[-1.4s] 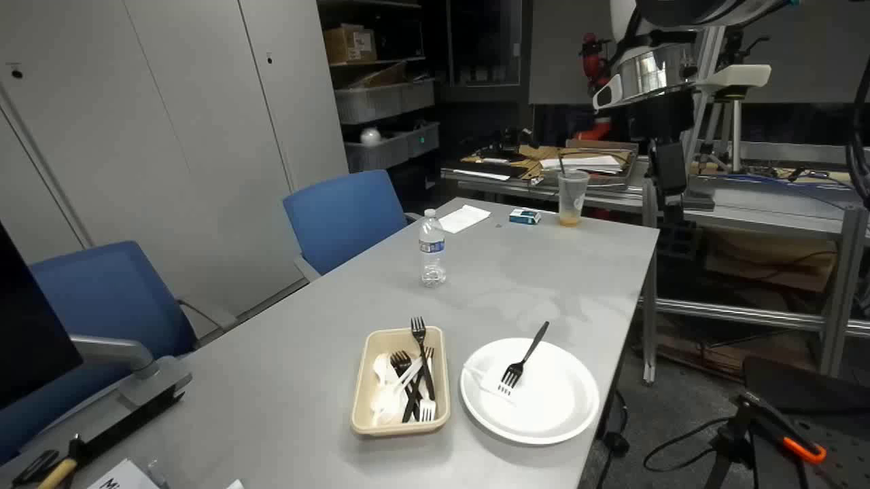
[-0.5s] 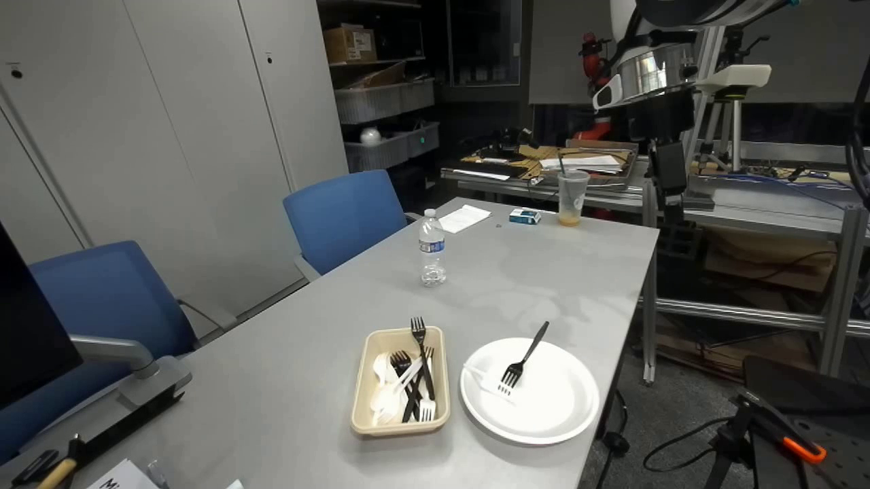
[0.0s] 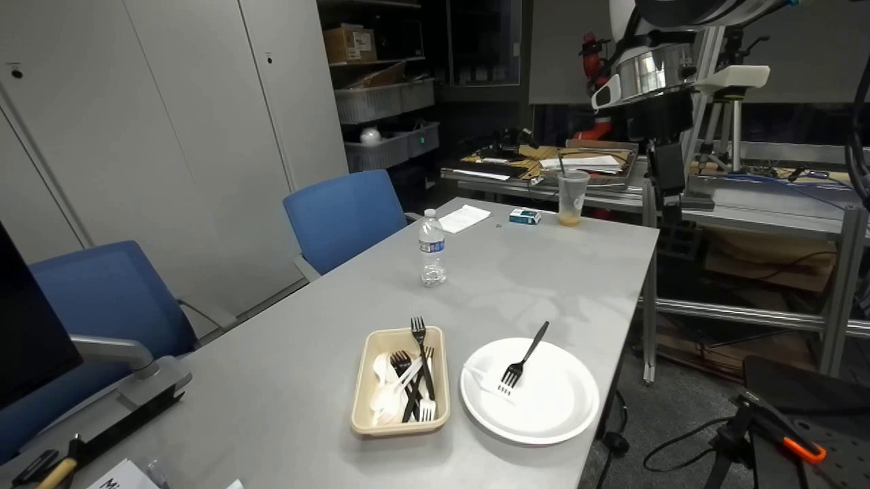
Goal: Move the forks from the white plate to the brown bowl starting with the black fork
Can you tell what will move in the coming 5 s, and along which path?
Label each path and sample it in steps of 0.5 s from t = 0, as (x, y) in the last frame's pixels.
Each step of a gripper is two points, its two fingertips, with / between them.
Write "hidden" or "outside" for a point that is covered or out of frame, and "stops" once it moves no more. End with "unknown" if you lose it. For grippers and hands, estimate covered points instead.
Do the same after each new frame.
gripper: (666, 208)/(674, 221) (632, 132)/(633, 139) (633, 136)/(633, 143) (586, 168)/(583, 187) (545, 219)/(534, 250) (544, 224)/(533, 256) (547, 255)/(524, 283) (535, 309)/(497, 324) (533, 324)/(488, 327) (534, 327)/(488, 328) (539, 328)/(491, 331)

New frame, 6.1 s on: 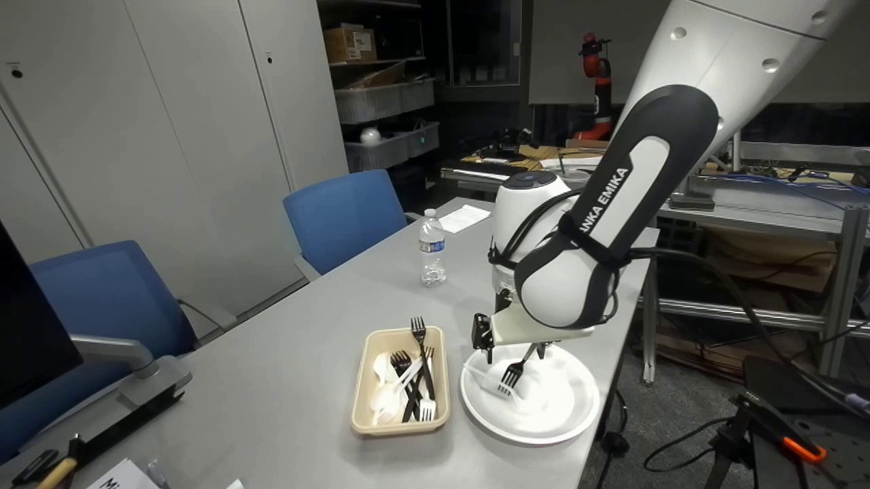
black plastic fork: (522, 363) (521, 363) (519, 363) (517, 358) (494, 345) (454, 336) (415, 326) (404, 336) (411, 350) (411, 357) (411, 357)
gripper: (538, 355)/(491, 360) (538, 358)/(500, 362) (522, 359)/(511, 360) (516, 355)/(512, 355) (493, 339)/(488, 340) (452, 329)/(447, 330) (411, 319)/(406, 319) (402, 330)/(397, 331) (411, 338)/(406, 338) (425, 348)/(395, 351) (448, 344)/(401, 354)

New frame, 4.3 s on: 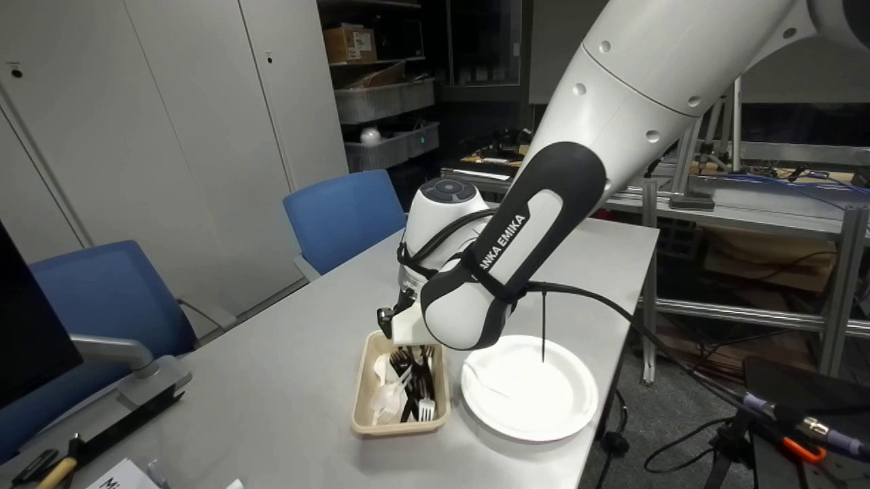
white plastic fork: (491, 384) (491, 384) (491, 384) (491, 384) (491, 384) (492, 384) (504, 378) (502, 363) (490, 352) (451, 351) (411, 342)
gripper: (419, 344)/(401, 346) (436, 346)/(392, 353) (478, 341)/(433, 358) (522, 334)/(486, 361) (527, 346)/(496, 377) (515, 360)/(492, 385) (504, 369)/(498, 375) (503, 368)/(501, 370) (488, 346)/(485, 348) (435, 339)/(433, 340) (399, 321)/(396, 322)

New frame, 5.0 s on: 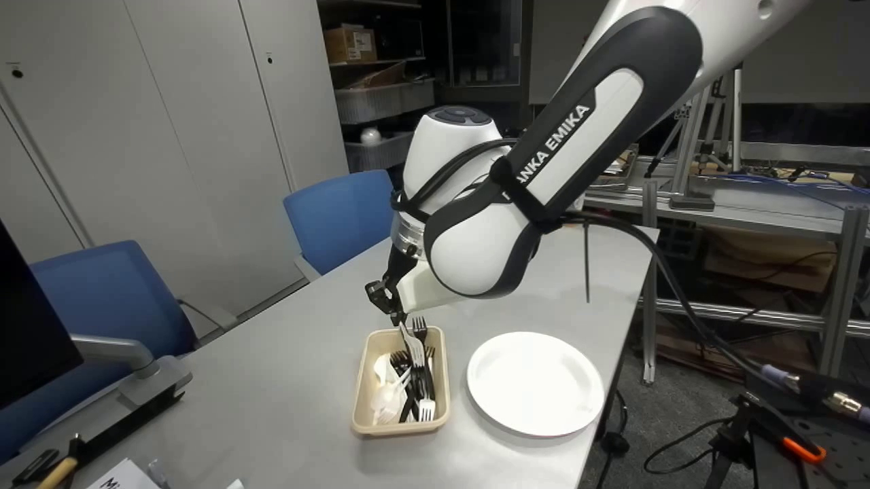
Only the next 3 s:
white plastic fork: (411, 342) (405, 356) (400, 369) stops
gripper: (399, 321)/(396, 322) (404, 334)/(401, 335) (412, 338)/(393, 343) (440, 333)/(398, 350) (485, 324)/(448, 352) (539, 311)/(510, 345) (559, 297)/(533, 330)

